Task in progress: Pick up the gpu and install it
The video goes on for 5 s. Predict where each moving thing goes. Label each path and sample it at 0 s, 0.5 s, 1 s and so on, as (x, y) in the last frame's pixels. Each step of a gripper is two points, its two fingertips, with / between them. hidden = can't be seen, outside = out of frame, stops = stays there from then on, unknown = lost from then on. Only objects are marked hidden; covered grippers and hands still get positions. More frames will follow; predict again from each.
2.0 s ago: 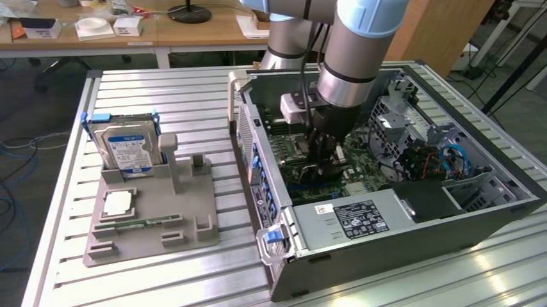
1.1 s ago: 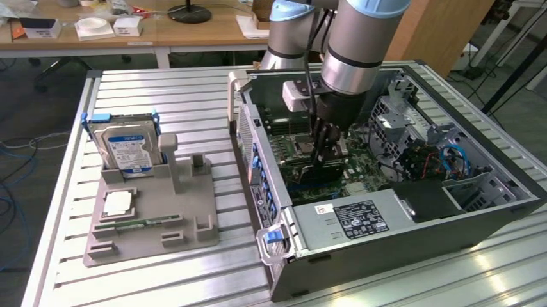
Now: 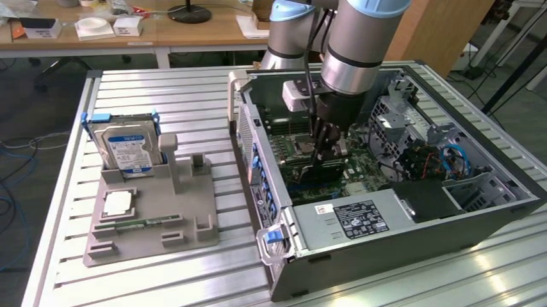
gripper: (316, 163)/(316, 164) (316, 163)/(316, 164) (316, 165)/(316, 165) (315, 166)/(315, 166) (315, 167)/(315, 167) (315, 167)/(315, 167) (316, 164)/(316, 164) (316, 163)/(316, 163) (316, 159)/(317, 159) (310, 157)/(311, 157) (303, 157)/(303, 157)

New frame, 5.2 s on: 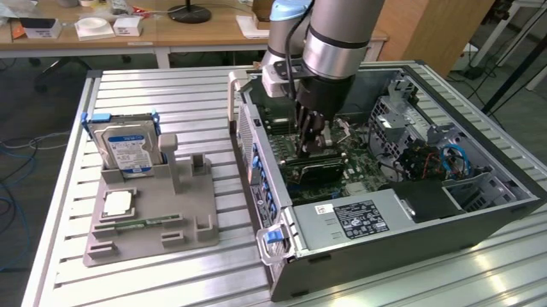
gripper: (301, 156)/(302, 157) (294, 157)/(294, 157) (288, 157)/(288, 157) (285, 157)/(285, 157) (284, 156)/(284, 157) (283, 156)/(283, 157) (282, 156)/(282, 157) (278, 156)/(278, 157) stops

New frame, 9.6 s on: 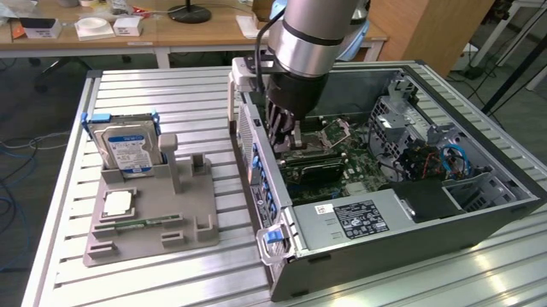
gripper: (273, 158)/(273, 158) (273, 159)/(273, 160) (273, 160)/(273, 160) (277, 160)/(277, 160) (283, 160)/(283, 160) (290, 160)/(290, 160) (298, 161)/(298, 161) (306, 162)/(306, 162) (311, 163)/(311, 163) stops

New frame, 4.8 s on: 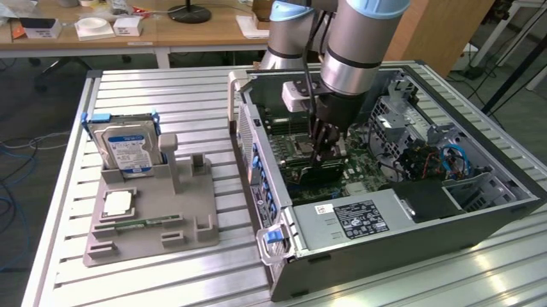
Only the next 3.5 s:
gripper: (315, 165)/(315, 165) (315, 166)/(315, 166) (314, 166)/(314, 166) (314, 168)/(314, 168) (314, 168)/(314, 169) (315, 163)/(315, 164) (318, 156)/(318, 156) (319, 152)/(319, 152)

